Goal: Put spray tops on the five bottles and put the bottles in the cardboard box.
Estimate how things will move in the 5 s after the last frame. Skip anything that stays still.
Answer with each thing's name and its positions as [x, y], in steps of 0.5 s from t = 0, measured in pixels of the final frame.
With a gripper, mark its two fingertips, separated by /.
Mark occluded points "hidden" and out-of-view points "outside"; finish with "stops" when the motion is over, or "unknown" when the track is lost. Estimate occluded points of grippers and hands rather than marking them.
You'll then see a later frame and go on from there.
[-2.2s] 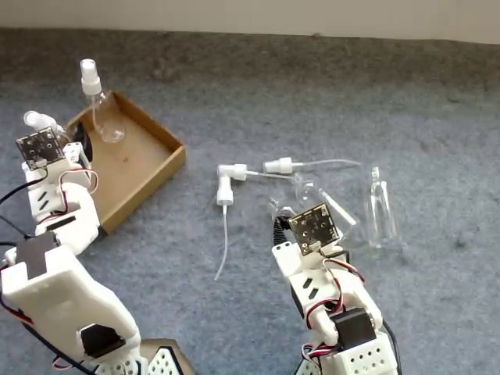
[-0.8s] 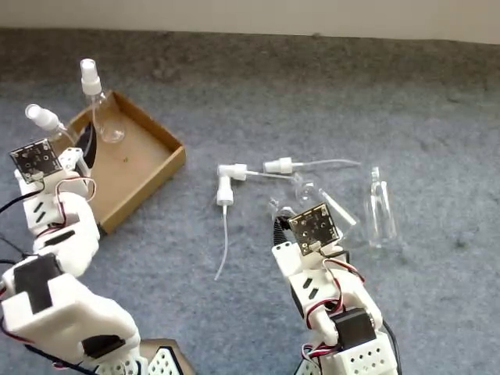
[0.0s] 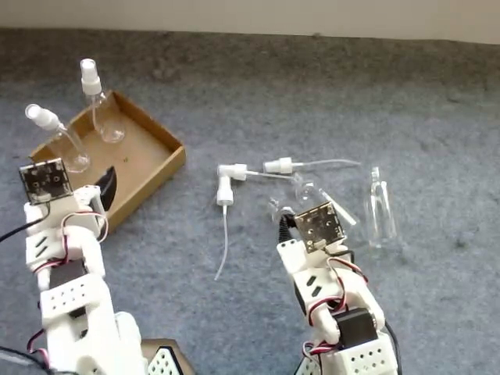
clear plastic bottle: [303, 232] [303, 232] [303, 232] [303, 232] [303, 232] [303, 232] [303, 233] [300, 240] [296, 252] [301, 253] [305, 254]
left gripper: [52, 170]/[113, 166] [87, 182]/[147, 182] [159, 205]/[216, 211] [207, 201]/[257, 212] [254, 198]/[298, 214] [267, 198]/[307, 212] [270, 201]/[306, 212] [272, 206]/[299, 218] [270, 204]/[293, 217] [249, 194]/[271, 206] [233, 189]/[254, 200]
right gripper: [283, 216]/[287, 214] [294, 209]/[298, 207] [323, 204]/[328, 203] [376, 238]/[381, 239] [429, 272]/[433, 275] [441, 285]/[445, 288] [442, 291]/[445, 295] stops

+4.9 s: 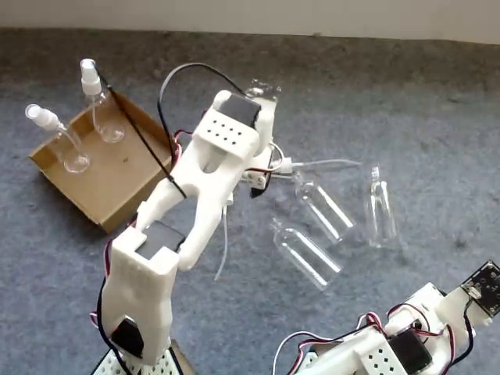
clear plastic bottle: [305, 254] [302, 256] [302, 256] [302, 256] [302, 256] [302, 256] [302, 256] [302, 257] [291, 254] [276, 242] [261, 231]
left gripper: [232, 186]/[253, 197] [235, 201]/[257, 214] [264, 221]/[287, 233] [262, 226]/[295, 223] [259, 231]/[301, 214] [276, 256]/[315, 237] [280, 266]/[315, 246] [280, 264]/[309, 246] [271, 259]/[299, 243] [259, 247]/[286, 232] [246, 234]/[275, 224]

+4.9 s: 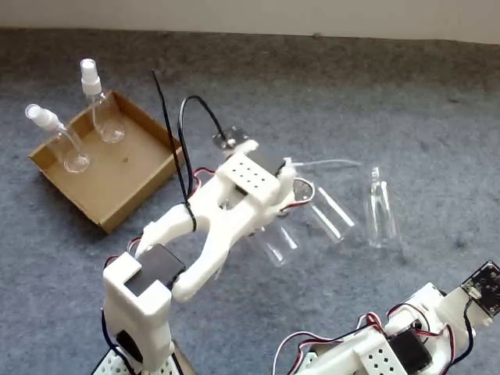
clear plastic bottle: [264, 229] [250, 239] [234, 239] [201, 245] [169, 250] [170, 251] [174, 251] [175, 251] [178, 250] [179, 243] [178, 222]
left gripper: [248, 234]/[276, 220] [239, 231]/[272, 240] [229, 221]/[262, 241] [197, 226]/[227, 251] [163, 235]/[184, 266] [163, 235]/[182, 267] [167, 235]/[185, 265] [169, 236]/[186, 267] [173, 237]/[190, 270] [173, 228]/[191, 260] [169, 206]/[195, 231]
right gripper: [442, 291]/[445, 295] [426, 276]/[430, 278] [389, 254]/[393, 255] [344, 238]/[349, 238] [328, 231]/[333, 230] stops

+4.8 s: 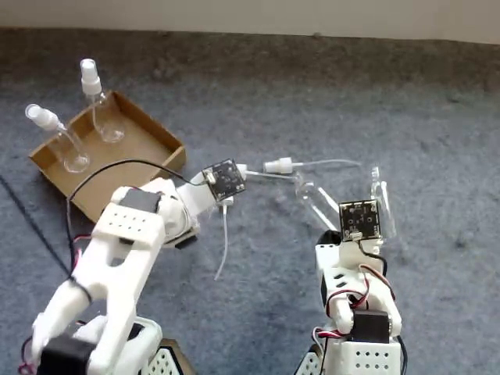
clear plastic bottle: [178, 233] [178, 205] [209, 205] [184, 195] [158, 186] [139, 183] [134, 184] [134, 179] [143, 178] [190, 198] [254, 234]
white spray top with tube: [224, 214] [224, 214] [224, 214] [224, 214] [224, 214] [224, 214] [224, 214] [224, 214] [230, 199] [268, 167] [309, 152]
left gripper: [173, 215]/[193, 244] [164, 193]/[199, 213] [193, 201]/[231, 215] [165, 193]/[209, 199] [136, 185]/[186, 184] [117, 180]/[166, 175] [112, 180]/[160, 175] [112, 176]/[160, 170] [120, 175]/[170, 171] [170, 191]/[218, 196] [238, 215]/[284, 240]
right gripper: [328, 230]/[333, 230] [328, 230]/[333, 230] [330, 240]/[334, 239] [313, 236]/[327, 234] [297, 232]/[319, 228] [250, 207]/[280, 198] [212, 195]/[241, 186] [216, 196]/[232, 192] [222, 179]/[238, 174] [262, 144]/[284, 141] [301, 130]/[334, 130]

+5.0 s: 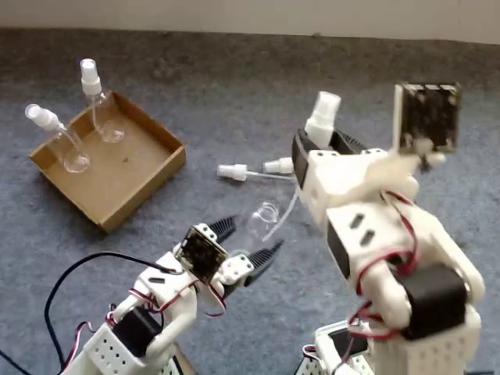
clear plastic bottle: [254, 234] [271, 260] [271, 261] [271, 261] [267, 254] [266, 253] [264, 249] [261, 242] [263, 240] [268, 241] [270, 241]
white spray top with tube: [309, 152] [327, 178] [359, 177] [344, 173] [309, 191] [295, 206] [302, 216] [289, 215] [280, 213] [284, 215] [285, 216]
left gripper: [238, 215]/[284, 240] [262, 238]/[302, 270] [262, 238]/[302, 270] [262, 238]/[302, 270] [257, 232]/[296, 264] [256, 231]/[293, 264] [252, 227]/[291, 260] [248, 221]/[289, 250] [250, 220]/[292, 247] [255, 221]/[298, 249] [256, 221]/[300, 249]
right gripper: [301, 130]/[334, 130] [316, 162]/[353, 159] [352, 158]/[388, 162] [335, 154]/[370, 155] [298, 180]/[330, 175] [283, 197]/[313, 192] [288, 211]/[322, 205] [295, 220]/[330, 211] [310, 206]/[335, 198] [331, 180]/[342, 177] [327, 165]/[333, 165]

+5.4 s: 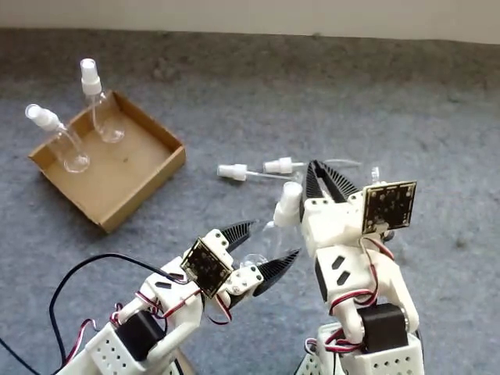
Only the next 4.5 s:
clear plastic bottle: [270, 241] [267, 243] [247, 217] [230, 195] [220, 177] [228, 161] [244, 155] [259, 160] [257, 160] [251, 159]
white spray top with tube: [284, 216] [276, 222] [252, 197] [233, 178] [220, 161] [233, 140] [251, 130] [258, 145] [243, 160] [232, 163]
left gripper: [256, 221]/[300, 249] [255, 220]/[297, 251] [231, 200]/[277, 221] [210, 181]/[262, 196] [197, 158]/[252, 174] [207, 141]/[260, 157] [225, 135]/[278, 151] [237, 142]/[293, 158] [232, 146]/[290, 160] [222, 150]/[279, 161]
right gripper: [311, 161]/[316, 160] [295, 186]/[301, 184] [299, 211]/[305, 209] [289, 220]/[294, 217] [266, 212]/[271, 209] [243, 205]/[249, 202] [230, 201]/[235, 197] [241, 193]/[246, 189] [257, 183]/[263, 180] [267, 180]/[272, 178]

